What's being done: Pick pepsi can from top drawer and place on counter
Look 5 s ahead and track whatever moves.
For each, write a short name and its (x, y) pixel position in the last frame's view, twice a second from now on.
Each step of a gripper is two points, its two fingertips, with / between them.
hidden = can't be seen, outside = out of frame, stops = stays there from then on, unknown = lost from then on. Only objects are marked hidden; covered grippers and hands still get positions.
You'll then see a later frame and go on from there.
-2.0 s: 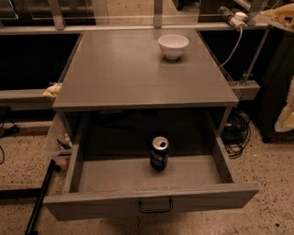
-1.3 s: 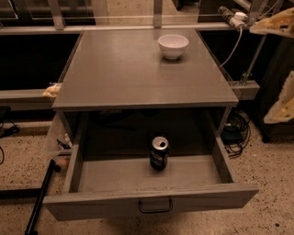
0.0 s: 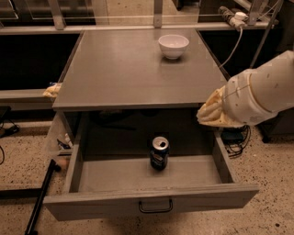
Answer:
robot gripper with yellow fingers: (197, 115)/(198, 121) (189, 129)/(191, 135) (187, 132)/(189, 138) (185, 138)/(186, 144) (181, 143)/(182, 148) (178, 139)/(177, 154) (177, 125)/(171, 170) (172, 125)/(164, 168) (166, 127)/(158, 167) (158, 135)/(152, 166) (155, 138)/(151, 164)

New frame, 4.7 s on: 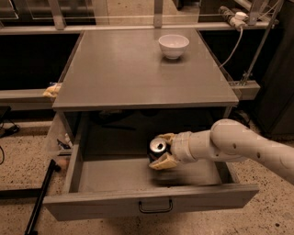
blue Pepsi can: (158, 154) (158, 154) (158, 150) (158, 142) (157, 129) (154, 96) (152, 84) (151, 80) (153, 76) (156, 75) (158, 77)
robot gripper with yellow fingers: (155, 137)/(150, 166) (155, 138)/(152, 163) (155, 134)/(153, 159) (154, 125)/(150, 151) (153, 112)/(147, 138) (154, 78)/(143, 103) (153, 65)/(141, 90) (152, 62)/(140, 85) (154, 59)/(143, 80) (157, 59)/(146, 78) (160, 61)/(148, 80)

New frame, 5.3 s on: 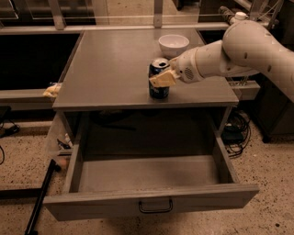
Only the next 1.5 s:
robot gripper with yellow fingers: (161, 63)/(149, 80) (161, 63)/(149, 80) (166, 60)/(147, 87) (171, 57)/(146, 94)

